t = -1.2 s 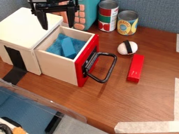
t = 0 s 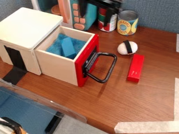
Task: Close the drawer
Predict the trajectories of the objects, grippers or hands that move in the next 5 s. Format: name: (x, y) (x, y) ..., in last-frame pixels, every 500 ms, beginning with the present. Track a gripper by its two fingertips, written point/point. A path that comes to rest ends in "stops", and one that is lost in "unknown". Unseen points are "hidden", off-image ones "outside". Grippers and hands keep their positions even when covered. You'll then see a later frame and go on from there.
wooden drawer with red front: (71, 57) (71, 57) (71, 57) (71, 57) (71, 57) (68, 55) (62, 53) (55, 51) (47, 49) (40, 47) (35, 46)
black robot gripper: (82, 17)/(105, 26) (107, 20)/(122, 37) (120, 30)/(127, 47) (129, 41)/(129, 58) (127, 52)/(125, 72) (121, 58)/(118, 80) (112, 61)/(109, 83) (103, 62)/(100, 84) (94, 61)/(91, 84) (85, 61)/(82, 83) (82, 61)/(79, 84)

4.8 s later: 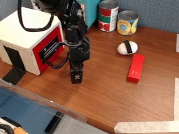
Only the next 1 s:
black robot gripper: (79, 61)/(76, 83) (89, 63)/(87, 85) (101, 65)/(106, 85)

